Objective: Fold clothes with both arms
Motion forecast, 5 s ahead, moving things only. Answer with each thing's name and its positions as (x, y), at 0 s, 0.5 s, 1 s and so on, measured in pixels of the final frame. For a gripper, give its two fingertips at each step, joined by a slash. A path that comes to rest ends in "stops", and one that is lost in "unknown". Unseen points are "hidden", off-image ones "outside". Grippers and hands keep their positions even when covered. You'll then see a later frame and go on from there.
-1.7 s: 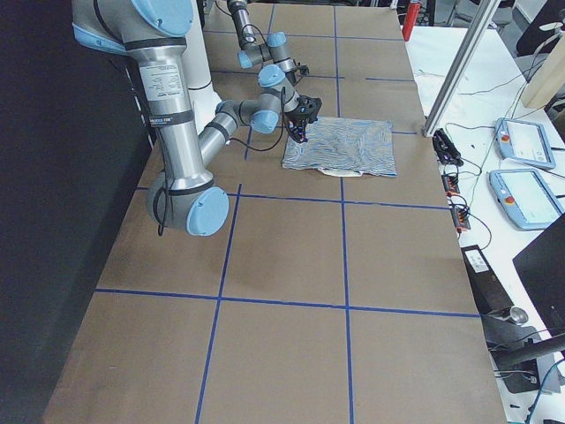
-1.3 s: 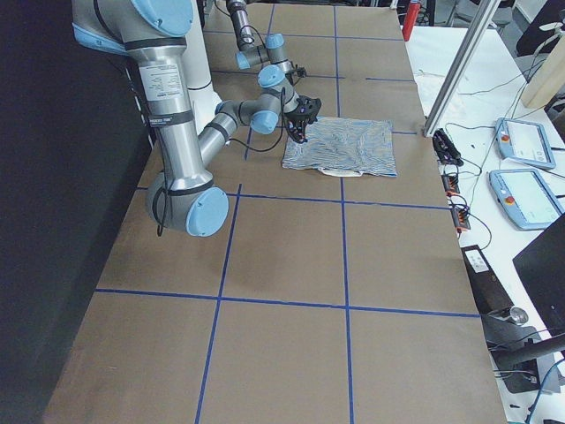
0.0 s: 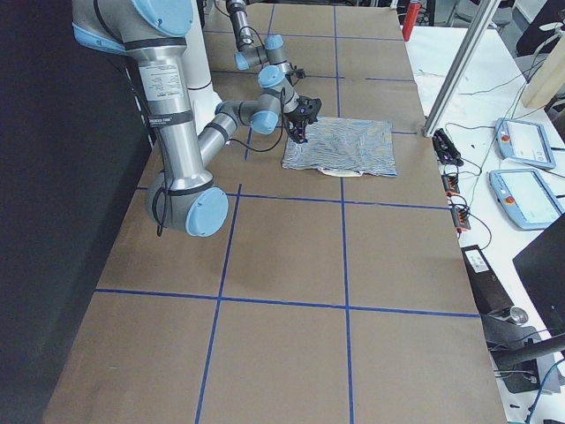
robot's right gripper: (316, 123)/(307, 142) (316, 123)/(306, 142) (312, 127)/(302, 143) (305, 138)/(295, 150) (304, 148)/(295, 158) (300, 149)/(291, 159) (296, 151)/(287, 160) (297, 152)/(288, 161) (296, 154)/(288, 162) (292, 157)/(291, 158) (294, 147)/(293, 148)

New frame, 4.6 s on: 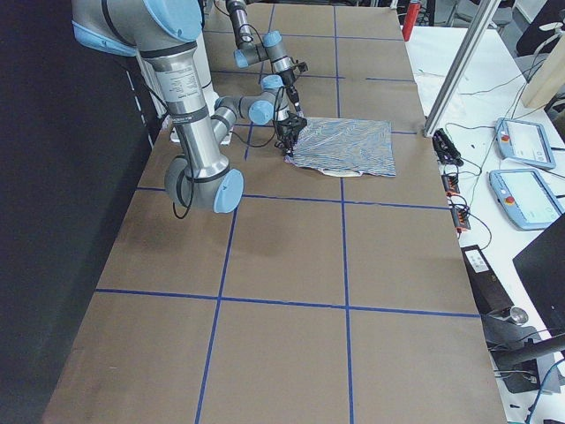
striped shirt: (341, 146) (329, 141) (318, 137) (304, 133) (293, 133) (297, 137) (301, 141) (303, 143) stops
robot's left gripper: (299, 113)/(299, 113) (298, 112)/(298, 112) (289, 93)/(289, 93) (274, 65)/(274, 65) (287, 80)/(287, 80) (311, 89)/(311, 89) (321, 105)/(321, 105) (325, 115)/(325, 115) (328, 116)/(328, 116) (333, 112)/(334, 113) (341, 96)/(342, 101)
robot's right gripper: (292, 156)/(292, 156) (294, 143)/(293, 144) (285, 115)/(284, 115) (267, 96)/(266, 97) (269, 107)/(269, 108) (279, 122)/(279, 122) (299, 136)/(299, 136) (312, 149)/(311, 149) (314, 151)/(314, 152) (320, 147)/(315, 154) (322, 128)/(314, 142)

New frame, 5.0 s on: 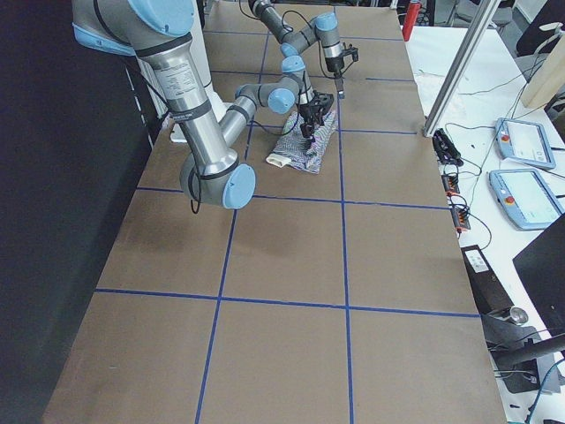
robot's left gripper: (341, 94)/(342, 101) (343, 87)/(342, 95) (342, 87)/(342, 94) (342, 86)/(342, 93) (342, 87)/(341, 94) (342, 87)/(341, 94) (338, 81)/(337, 88) (328, 53)/(323, 61) (328, 28)/(322, 37) (327, 6)/(323, 14) outside
robot's right gripper: (322, 127)/(314, 142) (314, 120)/(308, 134) (314, 126)/(308, 139) (323, 131)/(317, 143) (350, 141)/(344, 153) (357, 135)/(353, 148) (353, 130)/(351, 145) (344, 170)/(348, 187) (314, 241)/(319, 265) (294, 271)/(295, 300) (276, 278)/(274, 309)

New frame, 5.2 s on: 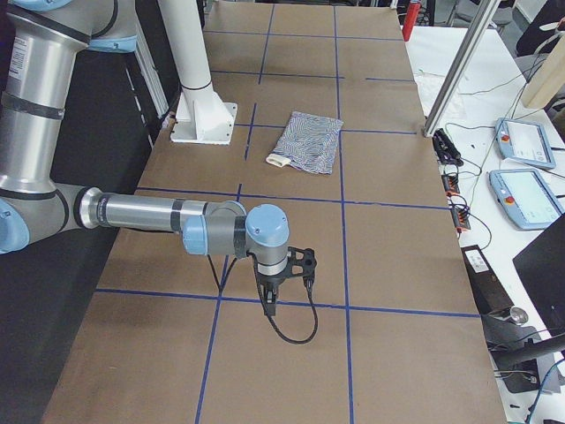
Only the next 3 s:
robot's right gripper: (274, 279)/(272, 310) (277, 276)/(275, 308) (295, 274)/(294, 305) (300, 273)/(300, 304) stops

